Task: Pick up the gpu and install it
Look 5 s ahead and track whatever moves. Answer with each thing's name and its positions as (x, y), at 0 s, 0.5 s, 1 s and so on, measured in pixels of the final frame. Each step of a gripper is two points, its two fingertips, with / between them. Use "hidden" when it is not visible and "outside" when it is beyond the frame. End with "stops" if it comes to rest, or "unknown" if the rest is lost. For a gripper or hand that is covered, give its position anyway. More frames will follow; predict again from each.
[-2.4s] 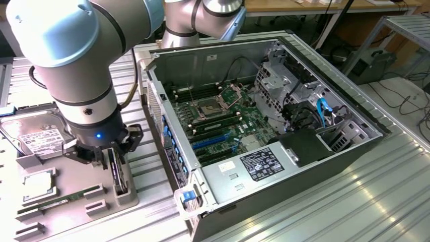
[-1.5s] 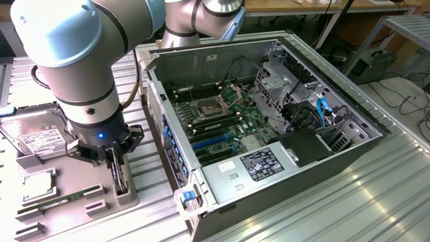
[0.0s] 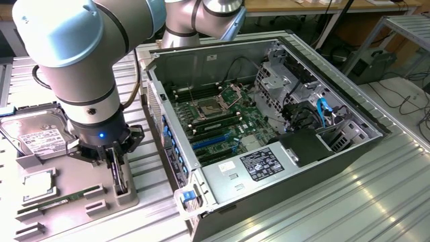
graphics card with black fan: (117, 173) (117, 172) (117, 171) (116, 169) (115, 165) (113, 162) (112, 158) (110, 154) (109, 151) (108, 148) (107, 144)
gripper: (121, 162)/(112, 165) (121, 162)/(112, 164) (120, 160)/(111, 162) (119, 157)/(110, 160) (118, 154)/(109, 157) (117, 151)/(108, 154) (116, 148)/(107, 151) (115, 145)/(105, 147) (114, 141)/(104, 143) (113, 138)/(102, 140) (112, 136)/(102, 139)

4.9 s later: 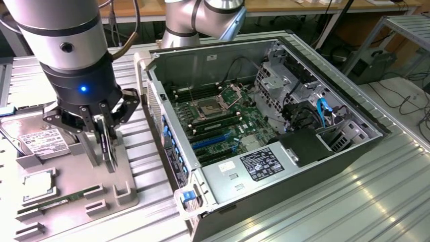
graphics card with black fan: (107, 145) (105, 141) (104, 137) (102, 133) (101, 128) (99, 122) (96, 115) (94, 109) (92, 101) (89, 91) (117, 86)
gripper: (112, 137)/(102, 139) (111, 134)/(101, 136) (110, 130)/(99, 132) (108, 124)/(97, 127) (107, 122)/(96, 124) (106, 117)/(94, 119) (103, 109)/(91, 112) (101, 101)/(88, 104) (98, 92)/(84, 95) (98, 87)/(84, 89) (126, 82)/(113, 84)

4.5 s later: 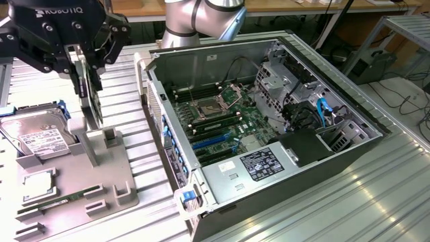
graphics card with black fan: (89, 91) (117, 86) (145, 81) (173, 76) (197, 72) (203, 70) (207, 69) (211, 68) (217, 67) (224, 65) (230, 64)
gripper: (98, 87)/(84, 89) (126, 82)/(113, 84) (162, 76)/(151, 78) (191, 71)/(181, 73) (197, 70)/(187, 72) (202, 69)/(192, 71) (207, 68)/(197, 70) (211, 68)/(202, 70) (217, 67)/(208, 69) (223, 66)/(214, 68) (229, 65)/(220, 67)

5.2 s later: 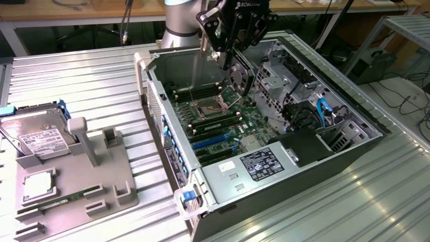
graphics card with black fan: (232, 63) (237, 62) (242, 62) (246, 61) (248, 60) (250, 60) stops
gripper: (232, 65)/(223, 66) (238, 64)/(230, 65) (242, 63)/(234, 65) (248, 62)/(240, 64) (254, 61)/(246, 63) stops

